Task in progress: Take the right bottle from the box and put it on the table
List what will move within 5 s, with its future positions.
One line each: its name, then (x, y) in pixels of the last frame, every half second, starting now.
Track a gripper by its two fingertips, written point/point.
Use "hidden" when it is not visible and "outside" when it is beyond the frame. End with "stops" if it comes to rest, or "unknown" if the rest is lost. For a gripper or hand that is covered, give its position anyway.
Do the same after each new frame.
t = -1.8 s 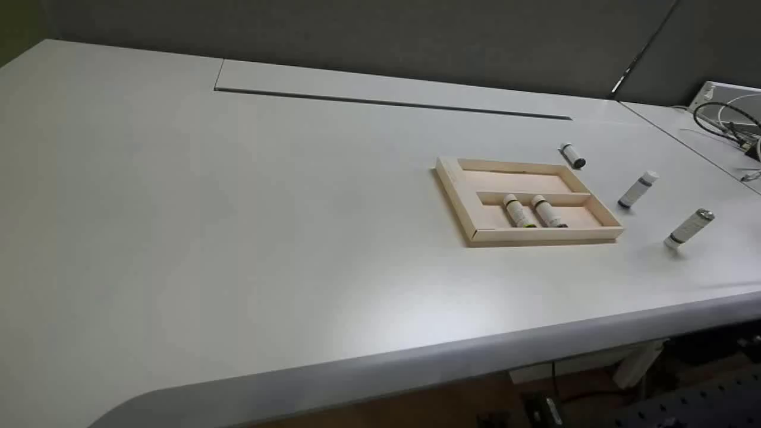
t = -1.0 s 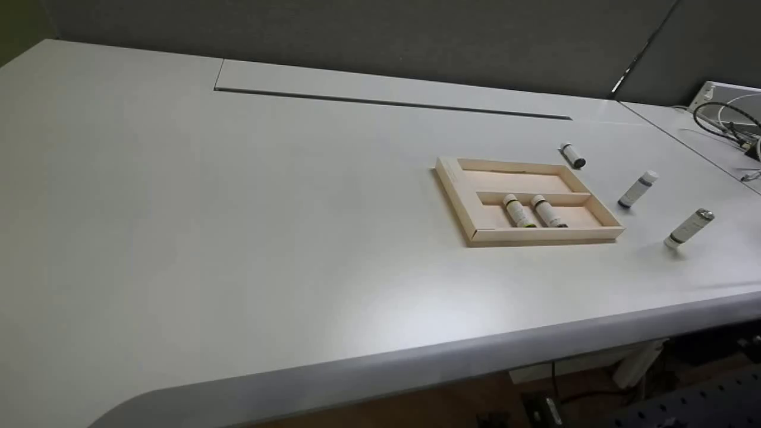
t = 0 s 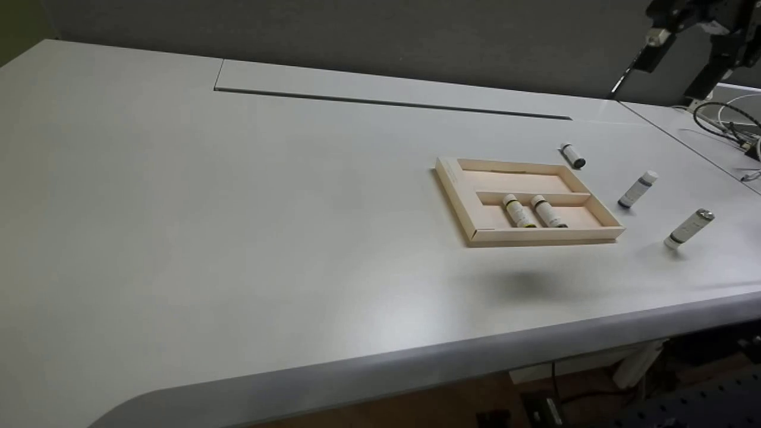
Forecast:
small white bottle with dark base: (549, 214) (549, 214) (549, 214) (549, 214) (549, 214) (549, 214) (549, 214) (549, 213) (548, 213) (550, 210) (565, 191)
gripper: (691, 95)/(645, 71) (684, 98)/(638, 75) (645, 147)/(601, 132) (599, 174)/(563, 165) (595, 176)/(559, 166) (591, 191)/(556, 181) (574, 204)/(540, 196) (561, 213)/(531, 207) (552, 215)/(538, 214) (548, 212)/(539, 211) (564, 188)/(554, 187)

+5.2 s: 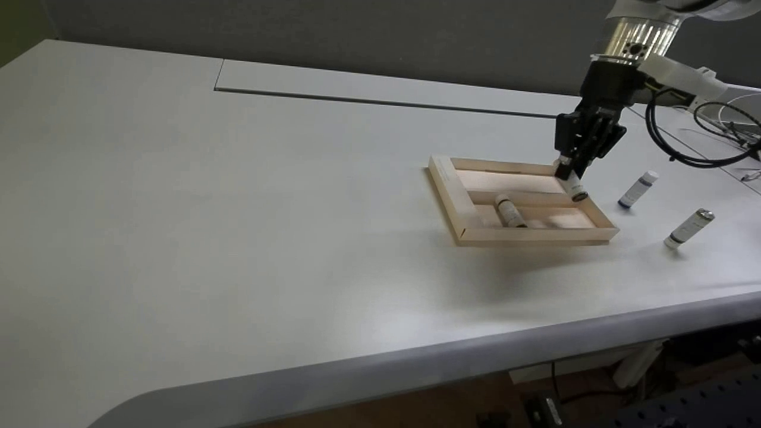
small white bottle with dark base: (571, 183) (584, 152) (621, 121) (627, 124) (602, 118) (564, 107) (537, 111) (530, 128) (528, 126) stops
gripper: (571, 178)/(562, 178) (588, 147)/(577, 145) (629, 115)/(616, 113) (635, 119)/(622, 117) (616, 114)/(604, 113) (571, 103)/(560, 102) (544, 104)/(533, 103) (535, 124)/(525, 123) (533, 115)/(523, 113) stops

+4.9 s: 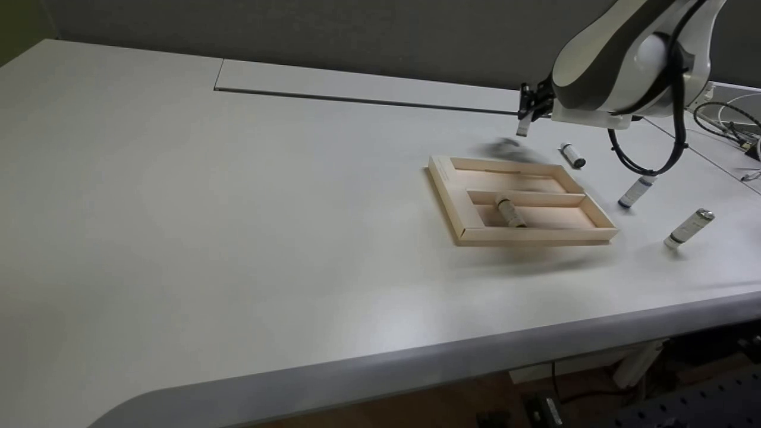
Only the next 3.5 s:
small white bottle with dark base: (526, 121) (523, 131) (523, 131) (518, 132) stops
gripper: (531, 116)/(521, 115) (530, 124)/(520, 123) (529, 124)/(519, 123) (529, 124)/(518, 123) (531, 129)/(513, 127) (540, 136)/(506, 133) (546, 138)/(510, 135) (582, 112)/(543, 107)

